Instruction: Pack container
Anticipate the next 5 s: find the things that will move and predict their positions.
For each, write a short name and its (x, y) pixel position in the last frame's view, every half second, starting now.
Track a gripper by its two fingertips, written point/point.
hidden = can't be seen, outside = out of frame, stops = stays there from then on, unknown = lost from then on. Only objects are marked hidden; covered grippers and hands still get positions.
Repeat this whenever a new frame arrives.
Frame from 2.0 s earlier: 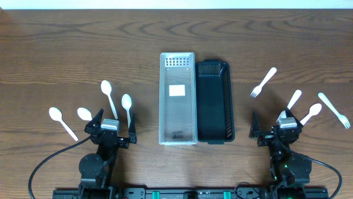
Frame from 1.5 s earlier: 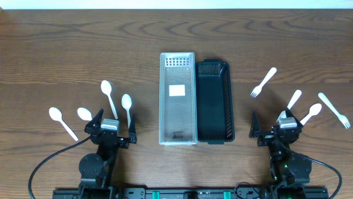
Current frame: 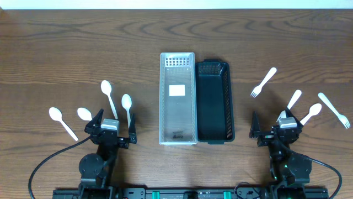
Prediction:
white plastic fork: (264, 82) (264, 82) (264, 82) (264, 82) (264, 82) (264, 82) (264, 82) (264, 82) (264, 82) (264, 82) (247, 84)
robot's left gripper: (103, 111)/(132, 114) (103, 111)/(132, 114) (102, 113)/(130, 112) (92, 94)/(121, 86) (94, 93)/(122, 84) stops
robot's right gripper: (254, 112)/(285, 109) (254, 112)/(285, 109) (266, 104)/(296, 107) (272, 79)/(304, 86) (270, 66)/(295, 80) (259, 80)/(280, 94) (256, 75)/(276, 90) (253, 78)/(273, 92) (259, 83)/(268, 88) (262, 86)/(264, 87) (248, 63)/(250, 64)

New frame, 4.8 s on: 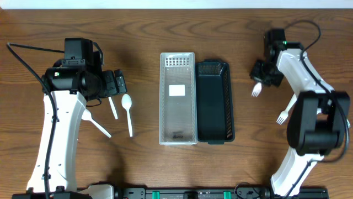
white plastic fork: (262, 80) (226, 90) (213, 100) (212, 108) stops
white plastic fork: (289, 107) (289, 107) (289, 107) (289, 107) (289, 107) (288, 107) (288, 107) (276, 88) (237, 73) (215, 90) (216, 98)
robot's right gripper: (259, 78)/(261, 79) (218, 84)/(220, 84) (206, 98)/(220, 98) (280, 59)/(295, 69) (282, 102)/(295, 114) (277, 111)/(289, 121) (282, 113)/(287, 117) (278, 116)/(283, 119) (226, 78)/(232, 79) (210, 102)/(218, 103) (239, 70)/(251, 74)

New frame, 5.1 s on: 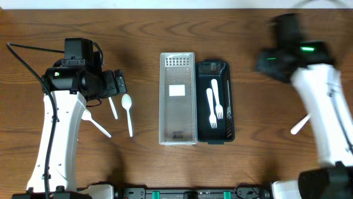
white plastic spoon: (307, 118) (307, 118) (307, 118) (295, 102) (284, 85) (262, 88) (238, 95) (213, 103) stops
robot's right gripper: (267, 64)/(281, 72) (312, 100)/(326, 116) (303, 109)/(318, 122) (306, 117)/(307, 118) (291, 93)/(292, 93) (227, 81)/(229, 81) (210, 93)/(222, 93) (308, 62)/(323, 74) outside/(350, 117) (349, 103)/(338, 126) (352, 114)/(338, 133)

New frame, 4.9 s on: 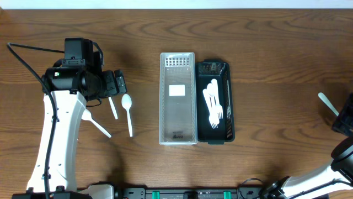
pale green plastic fork: (334, 111) (334, 111) (334, 111) (332, 112) (330, 113) (327, 113) (322, 114) (307, 112) (275, 105) (244, 97) (223, 107)
robot's right gripper: (350, 111)/(337, 131) outside/(340, 142) outside/(344, 136) (349, 118)/(337, 137) (342, 123)/(336, 134) (340, 123)/(335, 130) (338, 123)/(335, 127) (333, 121)/(332, 125) (322, 93)/(323, 98) (255, 74)/(260, 76) (222, 88)/(229, 89)

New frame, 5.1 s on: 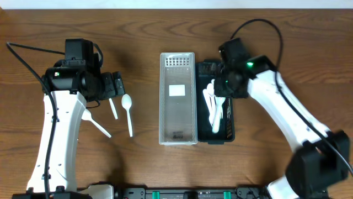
pale green plastic fork: (219, 111) (221, 118) stops
white plastic spoon: (128, 114) (128, 114) (128, 114) (128, 114) (128, 114) (128, 114) (128, 114) (129, 114) (131, 115) (133, 115) (136, 108)
robot's left gripper: (90, 95)/(119, 87) (90, 96)/(119, 89) (100, 100)/(128, 94) (111, 107)/(136, 102) (114, 112)/(138, 108) (109, 108)/(133, 103) (111, 100)/(136, 97) (118, 107)/(142, 105) (124, 114)/(144, 110) (132, 115)/(136, 114) (133, 114)/(134, 114)
robot's right gripper: (218, 90)/(227, 92) (222, 68)/(242, 69) (264, 66)/(292, 72) (262, 76)/(289, 80) stops

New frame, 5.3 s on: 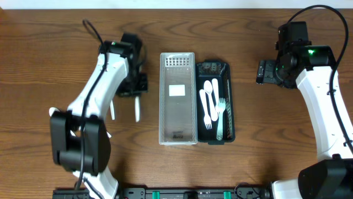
white plastic spoon: (137, 98) (178, 93) (180, 103) (185, 103) stops
white plastic spoon: (111, 98) (111, 98) (111, 98) (111, 98) (111, 98) (111, 98) (112, 98) (114, 97) (116, 97) (146, 90) (171, 85)
robot's left gripper: (137, 95)/(138, 95) (177, 90)/(177, 90) (172, 93)/(181, 95) (102, 74)/(131, 69) (99, 97)/(123, 89) (103, 104)/(127, 96) (110, 103)/(122, 100) (112, 103)/(119, 100) (115, 102)/(116, 101) (125, 95)/(126, 95) (176, 92)/(177, 92)

